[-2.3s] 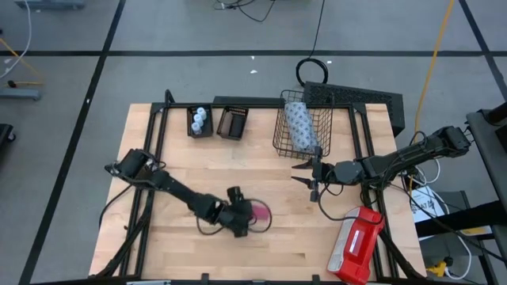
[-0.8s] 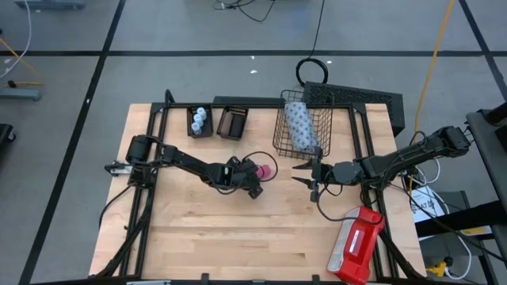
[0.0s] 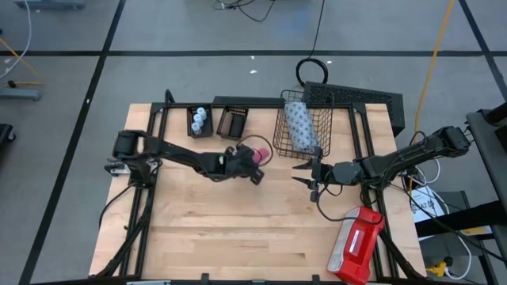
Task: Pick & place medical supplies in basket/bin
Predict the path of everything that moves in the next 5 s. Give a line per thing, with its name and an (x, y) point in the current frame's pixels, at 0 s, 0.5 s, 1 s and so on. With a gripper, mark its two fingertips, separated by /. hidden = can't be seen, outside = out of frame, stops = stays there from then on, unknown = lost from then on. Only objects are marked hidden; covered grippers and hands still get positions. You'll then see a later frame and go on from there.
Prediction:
pink bandage roll: (258, 157) (249, 142) (240, 127) (234, 119) stops
robot's left gripper: (253, 158)/(259, 163) (232, 117)/(241, 119) (229, 118)/(238, 119) (228, 121)/(237, 122) (229, 121)/(238, 122) (229, 122)/(238, 123) (227, 121)/(241, 124) (229, 112)/(243, 116) (222, 119)/(229, 131) (203, 130)/(210, 144) (189, 133)/(192, 146)
robot's right gripper: (292, 176)/(293, 168) (292, 176)/(293, 168) (292, 177)/(293, 169) (292, 177)/(293, 169) (292, 177)/(293, 169) (292, 177)/(293, 169) (292, 177)/(293, 169) (292, 177)/(293, 169) (294, 177)/(295, 169) (301, 172)/(302, 164) (315, 165)/(316, 157)

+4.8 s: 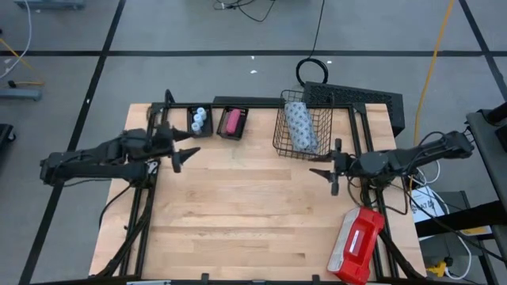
robot's left gripper: (196, 134)/(201, 147) (183, 135)/(187, 148) (194, 141)/(197, 154) (197, 144)/(200, 157) stops
robot's right gripper: (309, 168)/(310, 160) (324, 162)/(325, 154) (331, 160)/(331, 152) (328, 160)/(329, 152) (321, 169)/(322, 161) (318, 177)/(318, 169) stops

